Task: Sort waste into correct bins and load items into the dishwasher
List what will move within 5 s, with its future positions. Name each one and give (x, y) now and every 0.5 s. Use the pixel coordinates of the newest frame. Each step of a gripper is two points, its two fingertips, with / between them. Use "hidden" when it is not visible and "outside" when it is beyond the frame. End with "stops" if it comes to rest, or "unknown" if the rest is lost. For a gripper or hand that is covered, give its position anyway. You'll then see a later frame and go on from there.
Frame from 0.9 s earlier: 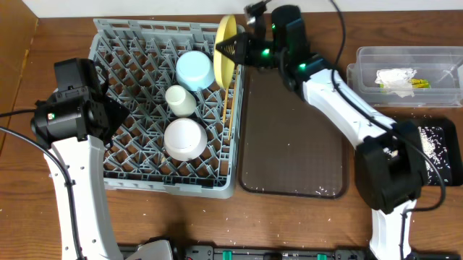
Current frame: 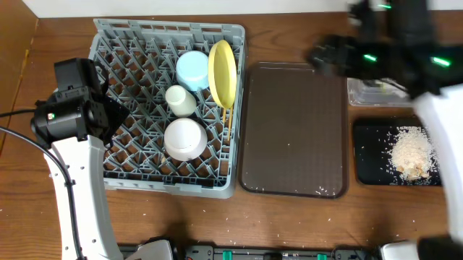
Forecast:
left gripper: (101, 90)/(128, 112) (101, 90)/(128, 112) (101, 90)/(128, 112) (101, 90)/(128, 112) (101, 90)/(128, 112) (101, 90)/(128, 112) (101, 90)/(128, 112) (101, 90)/(128, 112) (101, 90)/(128, 112) (113, 97)/(139, 118) (135, 125)/(169, 131)
right gripper: (313, 64)/(311, 52) (367, 162)/(369, 137) (357, 202)/(349, 176) (353, 184)/(354, 160) (342, 153)/(382, 140) (353, 152)/(397, 142) (366, 148)/(412, 145) (371, 147)/(417, 147) stops

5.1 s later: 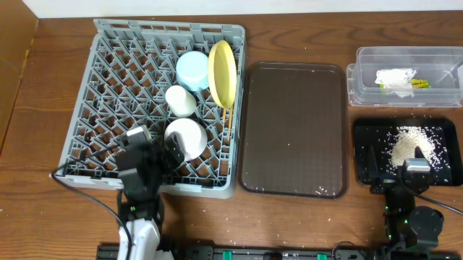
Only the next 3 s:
left gripper: (139, 131)/(174, 135) (142, 143)/(180, 143) (147, 145)/(186, 145) (152, 146)/(192, 146) stops

